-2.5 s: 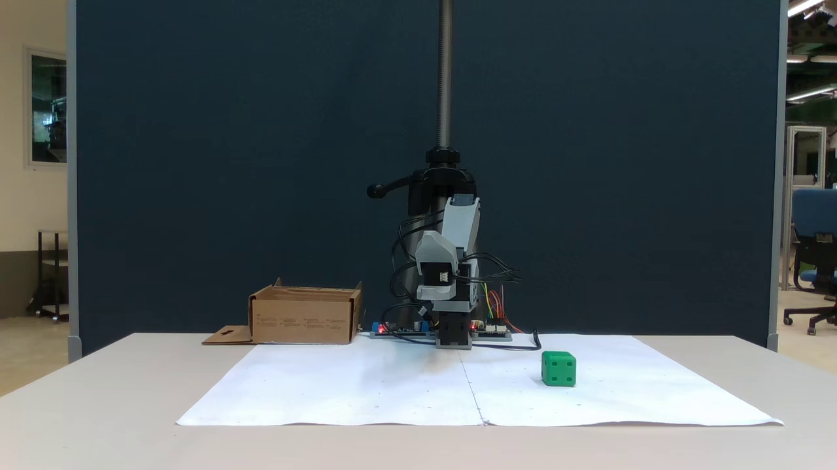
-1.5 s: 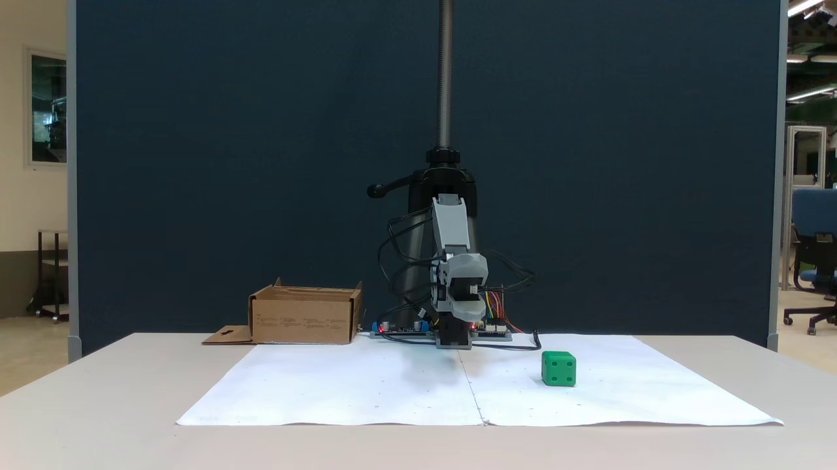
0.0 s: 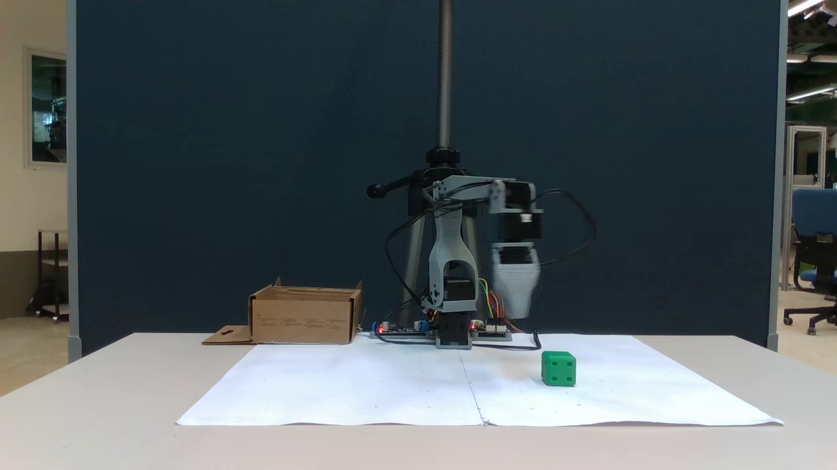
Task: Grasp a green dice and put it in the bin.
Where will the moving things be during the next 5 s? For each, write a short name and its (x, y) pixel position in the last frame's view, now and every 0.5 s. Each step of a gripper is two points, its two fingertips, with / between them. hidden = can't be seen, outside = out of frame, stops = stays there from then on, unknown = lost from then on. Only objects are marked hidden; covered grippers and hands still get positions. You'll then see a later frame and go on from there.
green dice: (558, 368) (558, 368) (558, 368) (558, 368) (558, 368) (558, 368) (558, 368) (558, 368) (550, 365) (507, 344) (413, 284)
gripper: (522, 329)/(517, 324) (565, 351)/(556, 342) (566, 372)/(560, 361) (575, 379)/(568, 368) (582, 388)/(574, 377) (579, 391)/(572, 379) (577, 390)/(572, 381) (576, 389)/(572, 382) (575, 392)/(571, 385) (531, 372)/(536, 369) (402, 288)/(419, 296)

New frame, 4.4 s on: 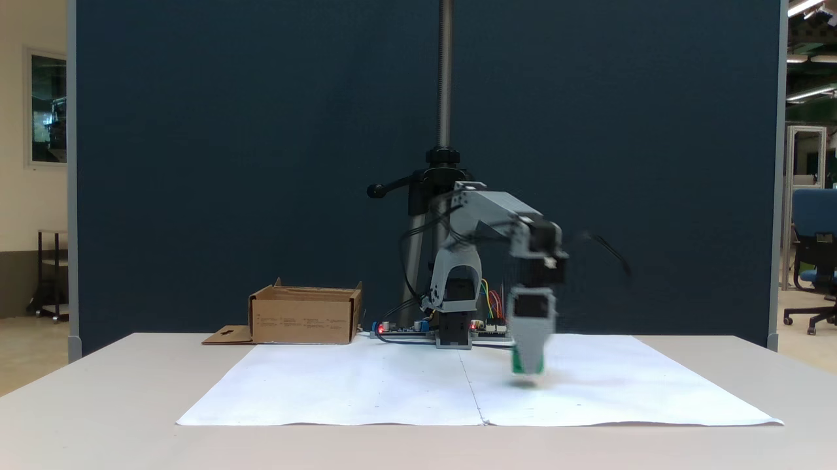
green dice: (527, 358) (428, 290) (355, 263) (313, 256) (315, 289) hidden hidden hidden hidden hidden hidden
gripper: (547, 387)/(549, 381) (429, 306)/(444, 312) (314, 270)/(331, 279) (289, 255)/(304, 264) (294, 294)/(310, 298) (277, 287)/(309, 295) (263, 184)/(283, 214) (383, 143)/(395, 185) (469, 313)/(470, 334) (467, 344)/(468, 368) (466, 294)/(469, 332)

